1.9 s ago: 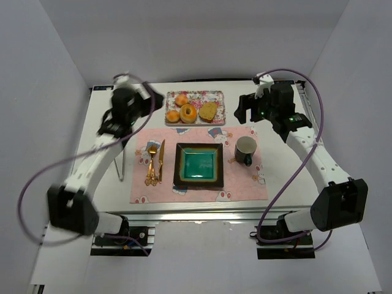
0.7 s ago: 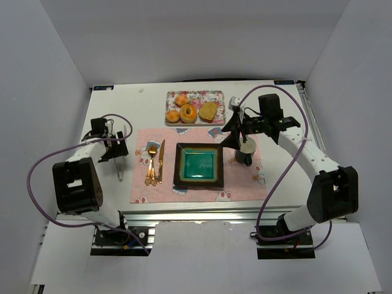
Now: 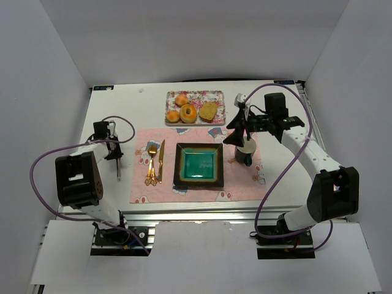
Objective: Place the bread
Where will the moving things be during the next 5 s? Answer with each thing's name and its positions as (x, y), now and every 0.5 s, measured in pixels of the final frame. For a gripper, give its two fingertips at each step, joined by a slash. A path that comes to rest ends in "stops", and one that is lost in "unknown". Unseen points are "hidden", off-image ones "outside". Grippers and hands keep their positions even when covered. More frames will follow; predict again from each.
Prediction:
metal tongs: (117, 152) (141, 116) (161, 107) (168, 113) (172, 116) (172, 112) (167, 122) (175, 148) (183, 160) (183, 155) (183, 141)
orange bagel: (188, 113) (188, 113) (188, 113) (188, 113) (188, 113) (189, 107) (192, 111) (203, 139) (209, 154) stops
robot's left gripper: (117, 157)/(119, 156) (139, 123)/(145, 120) (160, 113)/(166, 109) (168, 119)/(176, 117) (169, 121)/(176, 119) (171, 120)/(174, 119) (169, 114)/(171, 113) (176, 155)/(178, 154) (183, 165)/(187, 164) (181, 163)/(187, 162) (180, 143)/(187, 142)
robot's right gripper: (223, 141)/(226, 128) (226, 138)/(231, 125) (228, 138)/(232, 126) (229, 137)/(233, 125) (229, 137)/(233, 125) (229, 137)/(233, 124) (230, 140)/(234, 127) stops

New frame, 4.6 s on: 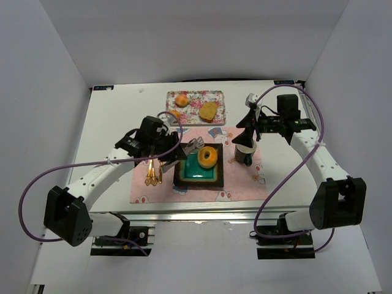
metal tongs: (183, 154) (183, 139) (184, 124) (186, 115) (187, 118) (190, 119) (189, 119) (176, 143) (168, 161) (167, 165) (164, 162)
bread slice: (208, 111) (208, 111) (208, 111) (208, 111) (209, 111) (210, 111) (210, 107) (202, 127) (196, 144) (193, 153) (192, 154)
robot's left gripper: (180, 158)/(187, 158) (180, 138)/(186, 136) (181, 121)/(186, 118) (185, 120)/(190, 117) (185, 123)/(190, 120) (189, 126)/(193, 123) (190, 123)/(192, 122) (178, 134)/(180, 133) (170, 168)/(171, 167) (165, 172)/(172, 168) (162, 166)/(168, 163)

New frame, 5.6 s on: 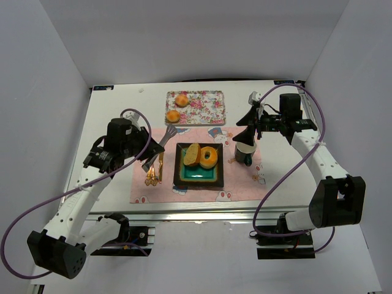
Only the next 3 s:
metal tongs: (159, 148) (159, 142) (156, 137) (146, 134) (128, 141) (117, 149) (115, 153)
robot's left gripper: (162, 150)/(164, 149) (161, 143)/(163, 143) (158, 139)/(160, 138) (149, 134)/(150, 134) (125, 148)/(126, 148) (109, 159)/(123, 155) (103, 146)/(120, 139)
robot's right gripper: (232, 138)/(236, 124) (232, 138)/(236, 124) (232, 138)/(236, 124) (232, 137)/(236, 123) (232, 137)/(236, 123) (233, 136)/(240, 121) (242, 116)/(257, 109)

